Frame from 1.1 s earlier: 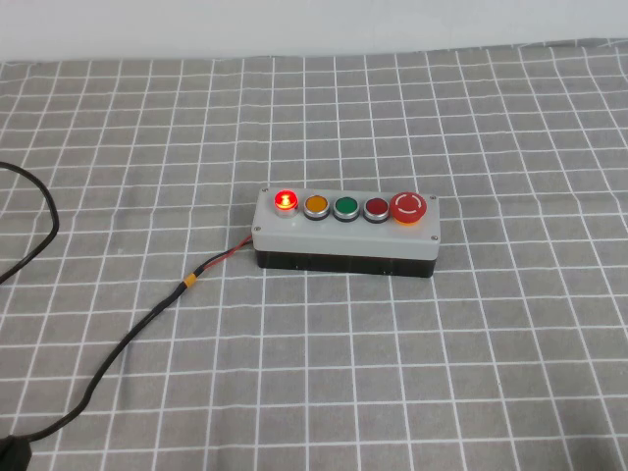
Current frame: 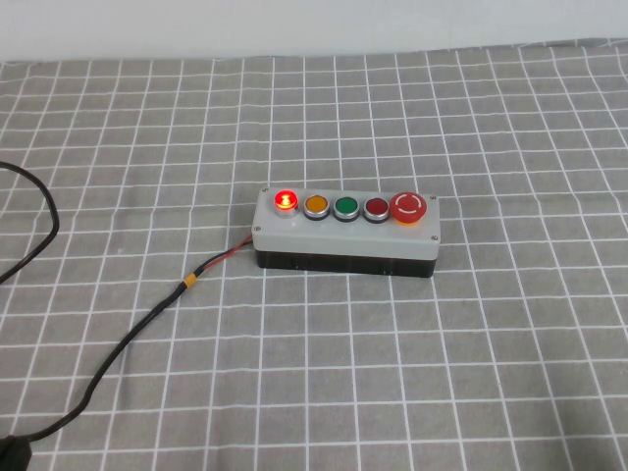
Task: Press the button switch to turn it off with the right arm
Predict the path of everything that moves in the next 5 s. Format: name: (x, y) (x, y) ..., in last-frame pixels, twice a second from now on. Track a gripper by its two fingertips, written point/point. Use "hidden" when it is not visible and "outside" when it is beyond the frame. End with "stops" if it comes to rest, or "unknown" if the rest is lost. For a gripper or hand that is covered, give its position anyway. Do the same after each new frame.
robot's right gripper: outside outside outside outside (620, 71)/(620, 71) (387, 164)/(387, 164) (285, 154)/(285, 154) (284, 185)/(284, 185) (281, 191)/(281, 191) (287, 27)/(287, 27) outside

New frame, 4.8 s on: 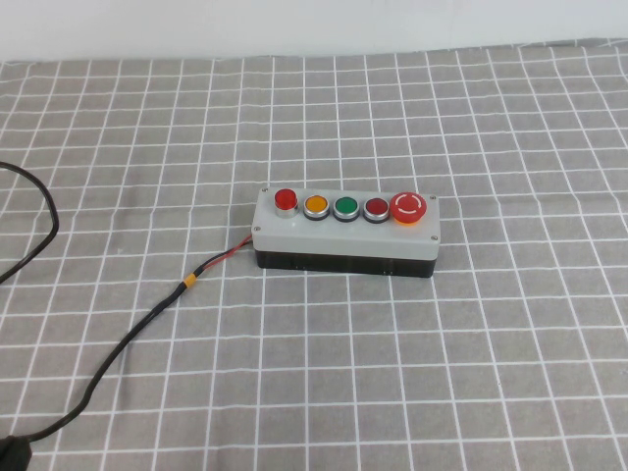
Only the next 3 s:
robot's right gripper: outside (414, 75)/(414, 75) (504, 144)/(504, 144) (498, 174)/(498, 174) outside outside outside

